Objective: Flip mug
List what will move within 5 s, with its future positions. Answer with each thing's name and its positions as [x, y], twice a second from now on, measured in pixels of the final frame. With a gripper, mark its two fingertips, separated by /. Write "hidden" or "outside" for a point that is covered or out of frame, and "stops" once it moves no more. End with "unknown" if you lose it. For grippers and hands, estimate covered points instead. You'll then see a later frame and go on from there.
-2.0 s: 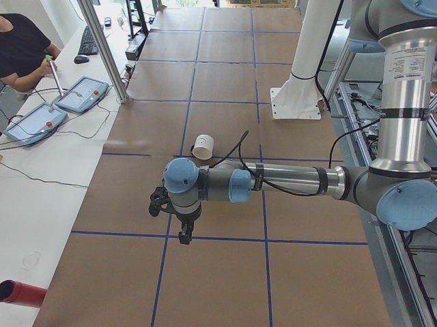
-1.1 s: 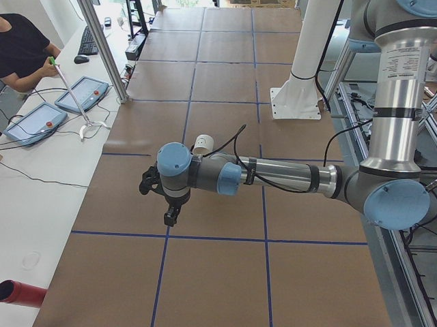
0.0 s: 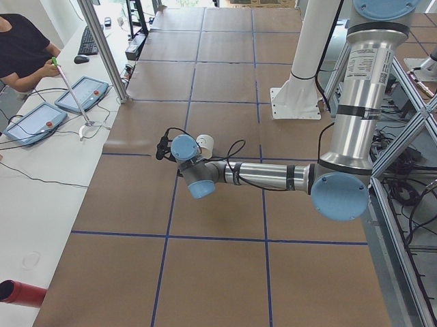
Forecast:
robot's left gripper: [183, 170]/[189, 151] [188, 161]/[191, 142] [194, 157]/[194, 138] [197, 154]/[196, 136] [200, 152]/[198, 134] [201, 149]/[200, 131] [201, 145]/[201, 132] [201, 138]/[201, 133] [203, 130]/[202, 129] [205, 120]/[205, 119] [200, 110]/[200, 109]

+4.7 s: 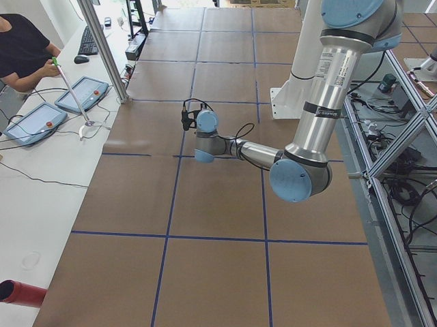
white mug with black handle: hidden hidden [197, 93] [200, 94] [205, 95] [210, 95] [212, 95] stops
robot's left gripper: [204, 117]/[204, 116] [199, 105]/[199, 103] [196, 89]/[196, 88] [202, 83]/[201, 82] [207, 85]/[207, 85] [209, 89]/[209, 89] [210, 90]/[210, 89] [213, 89]/[213, 89] [214, 90]/[213, 84] [212, 84]/[212, 75] [205, 83]/[206, 73]

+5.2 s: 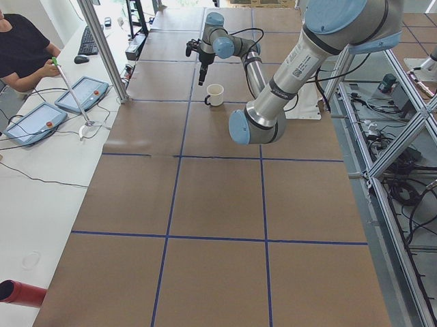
robot's left gripper: [200, 86]/[203, 75] [191, 97]/[196, 86] [176, 122]/[185, 110] [165, 157]/[176, 143] [169, 193]/[179, 174] [180, 224]/[187, 201] [188, 234]/[192, 210] [196, 242]/[199, 218] stops

